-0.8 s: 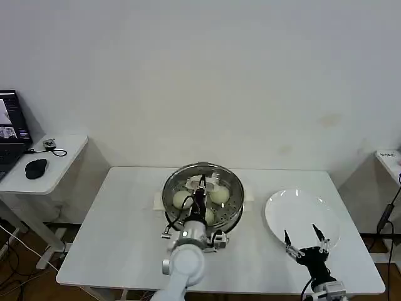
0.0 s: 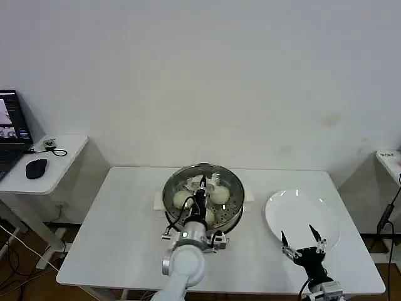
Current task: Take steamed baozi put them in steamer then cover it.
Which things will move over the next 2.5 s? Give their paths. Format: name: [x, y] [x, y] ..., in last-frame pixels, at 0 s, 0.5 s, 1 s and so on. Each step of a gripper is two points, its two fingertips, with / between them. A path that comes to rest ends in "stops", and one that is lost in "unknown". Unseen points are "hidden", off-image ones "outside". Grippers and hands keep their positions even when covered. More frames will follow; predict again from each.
robot's left gripper: [209, 171]/[210, 187] [209, 173]/[210, 189] [184, 181]/[190, 197] [122, 201]/[148, 211] [92, 223]/[122, 225] [89, 230]/[119, 230]
robot's right gripper: [284, 228]/[308, 223] [284, 228]/[307, 223] [284, 229]/[307, 224] [279, 234]/[303, 229] [277, 239]/[302, 233] [273, 241]/[297, 235]

